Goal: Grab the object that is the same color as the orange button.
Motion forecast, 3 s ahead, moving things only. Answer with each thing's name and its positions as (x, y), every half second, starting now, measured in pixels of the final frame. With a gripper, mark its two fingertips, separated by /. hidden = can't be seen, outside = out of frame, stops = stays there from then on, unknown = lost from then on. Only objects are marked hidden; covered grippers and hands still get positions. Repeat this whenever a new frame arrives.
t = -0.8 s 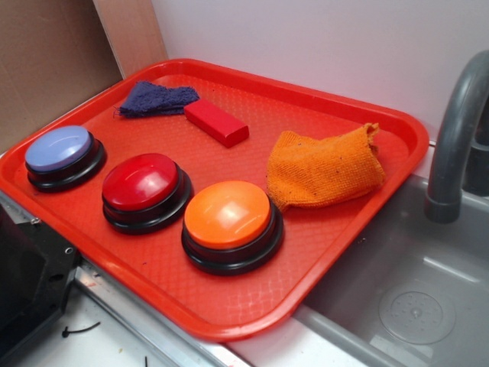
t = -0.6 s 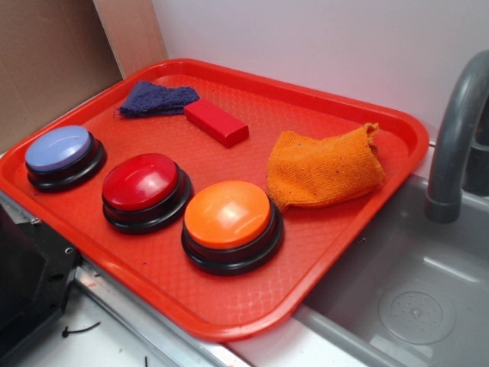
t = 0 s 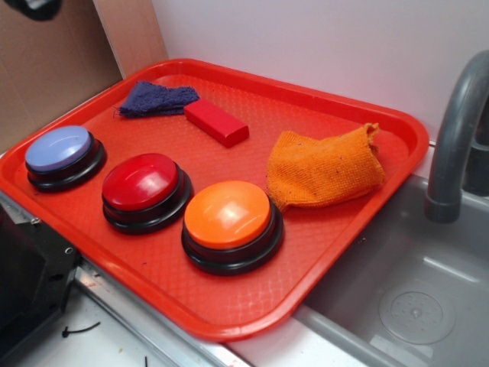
orange cloth: (324, 168) (324, 168) (324, 169) (325, 170) (307, 151) (262, 105) (217, 58)
robot's right gripper: outside/(57, 13) (173, 48)/(212, 67) (285, 117)/(322, 139) (311, 158)/(345, 185) (321, 172)/(348, 191) (306, 163)/(320, 172) (229, 68)/(243, 72)

